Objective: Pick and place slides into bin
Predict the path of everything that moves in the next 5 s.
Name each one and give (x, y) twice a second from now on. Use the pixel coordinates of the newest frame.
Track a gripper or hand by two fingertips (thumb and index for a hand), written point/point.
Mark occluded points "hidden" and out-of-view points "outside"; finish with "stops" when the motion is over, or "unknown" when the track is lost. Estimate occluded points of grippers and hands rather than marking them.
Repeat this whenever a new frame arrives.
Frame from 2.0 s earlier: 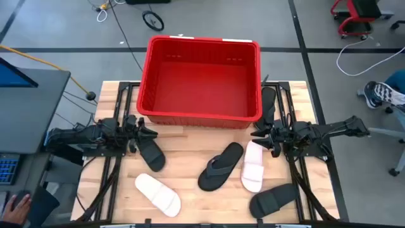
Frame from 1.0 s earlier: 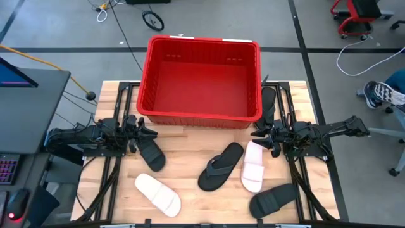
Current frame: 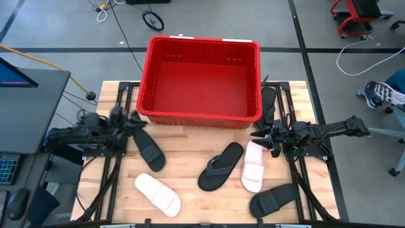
robot's left gripper: (145, 122)/(144, 125) (125, 110)/(124, 113) (134, 101)/(133, 104) (140, 105)/(139, 107) (140, 107)/(140, 108) (141, 111)/(141, 113) stops
robot's right gripper: (252, 140)/(250, 134) (252, 140)/(250, 134) (257, 137)/(254, 131) (263, 141)/(258, 133) (241, 160)/(238, 153) (275, 160)/(278, 153) (277, 142)/(281, 136) (266, 139)/(269, 133) (265, 132)/(270, 126) (263, 130)/(267, 126) (261, 138)/(261, 138)

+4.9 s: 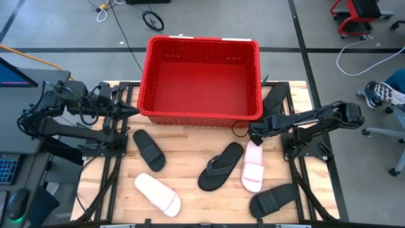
black flip-flop: (272, 104) (268, 120) (268, 120) (268, 119) (269, 124) (265, 130) (265, 129) (262, 130) (258, 140) (243, 139) (238, 101)
black flip-flop: (220, 167) (218, 168) (218, 168) (218, 168) (216, 169) (215, 170) (215, 170) (215, 170) (211, 173) stops
pink slide sandal: (253, 167) (250, 168) (250, 168) (250, 168) (248, 170) (244, 172) (244, 172) (244, 172) (239, 174) stops
robot's right gripper: (263, 133)/(263, 133) (256, 153)/(256, 153) (258, 141)/(262, 138) (262, 132)/(269, 126) (255, 140)/(261, 134) (248, 146)/(255, 143) (247, 139)/(254, 137) (243, 137)/(248, 136) (245, 147)/(245, 147) (239, 163)/(239, 163) (242, 111)/(242, 111)

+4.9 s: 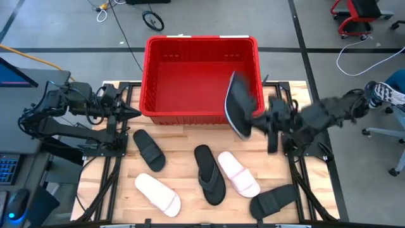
black flip-flop: (239, 105) (229, 75) (227, 73) (228, 75) (229, 80) stops
black flip-flop: (210, 175) (210, 175) (210, 175) (210, 175) (210, 175) (210, 175) (210, 175) (210, 175) (210, 175) (211, 168) (213, 157)
robot's left gripper: (143, 115)/(143, 115) (154, 118)/(154, 118) (159, 118)/(159, 119) (159, 118)/(159, 119) (159, 118)/(159, 119) (159, 118)/(159, 119) (159, 118)/(159, 119) (159, 118)/(159, 119) (157, 119)/(158, 120) stops
robot's right gripper: (242, 120)/(242, 120) (231, 86)/(231, 86) (229, 87)/(229, 87) (234, 86)/(234, 86) (234, 88)/(236, 85) (234, 84)/(237, 79) (241, 136)/(238, 128) (228, 180)/(223, 171) (210, 184)/(205, 176) (213, 191)/(208, 183) (211, 188)/(211, 187)

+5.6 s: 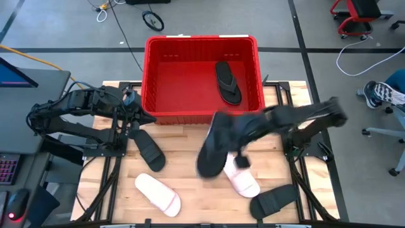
black flip-flop: (215, 145) (235, 81) (221, 79) (214, 79) (207, 79) (206, 80) (216, 82) stops
hand on the right: outside outside (247, 221)/(267, 218) (240, 214)/(258, 210) (233, 207)/(248, 201) (232, 201)/(246, 195) (251, 200)/(262, 195) (248, 200)/(258, 195) (243, 204)/(258, 205) outside outside
robot's left gripper: (157, 120)/(157, 121) (159, 118)/(159, 119) (160, 114)/(160, 115) (160, 114)/(160, 114) (161, 111)/(161, 111) (160, 107)/(160, 108) (160, 107)/(160, 108) (160, 106)/(160, 107) (160, 106)/(160, 107) (157, 126)/(157, 126) (153, 147)/(154, 149)
robot's right gripper: (216, 147)/(216, 147) (233, 81)/(233, 80) (216, 82)/(216, 82) (210, 87)/(210, 87) (206, 90)/(206, 90) (206, 88)/(206, 88) (222, 86)/(222, 86) (218, 86)/(218, 84) (218, 87)/(217, 81) (210, 95)/(209, 88) (216, 140)/(212, 133)

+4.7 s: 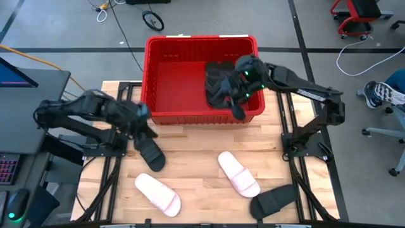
black slide sandal: (149, 150) (148, 150) (147, 150) (147, 151) (148, 159) (156, 155) (170, 123) (184, 92) (193, 74) (194, 75) (194, 77)
robot's left gripper: (157, 138)/(157, 138) (148, 150)/(152, 153) (144, 154)/(149, 164) (146, 157)/(151, 165) (148, 162)/(149, 163) (155, 176)/(155, 176) (174, 144)/(174, 144) (178, 76)/(178, 77) (194, 66)/(194, 66) (193, 70)/(193, 70) (189, 78)/(190, 81)
robot's right gripper: (213, 109)/(211, 102) (218, 159)/(214, 152) (216, 176)/(212, 169) (207, 167)/(205, 159) (205, 164)/(204, 157) (202, 153)/(203, 147) (216, 152)/(217, 146) (221, 147)/(222, 141) (221, 139)/(222, 132) stops

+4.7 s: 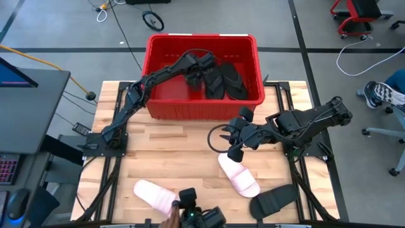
black slide sandal: (273, 201) (273, 201) (273, 201) (273, 201) (273, 201) (273, 201) (273, 201) (273, 201) (267, 209) (243, 163) (218, 97)
hand on the left: (180, 222)/(175, 206) (181, 225)/(175, 214) (182, 226)/(175, 218) outside outside outside outside outside outside outside outside
robot's left gripper: (189, 74)/(190, 76) (189, 78)/(190, 81) (189, 84)/(190, 86) (193, 88)/(193, 88) (207, 118)/(207, 119) (212, 156)/(212, 156) (206, 179)/(206, 179) (205, 179)/(205, 180) (205, 178)/(205, 180) (199, 167)/(199, 167) (167, 106)/(168, 108)
robot's right gripper: (221, 136)/(222, 130) (220, 135)/(222, 130) (220, 135)/(222, 130) (226, 154)/(227, 150) (250, 205)/(254, 201) (271, 207)/(279, 201) (269, 204)/(277, 199) (266, 209)/(270, 205) outside (240, 176)/(240, 175) (214, 111)/(214, 111)

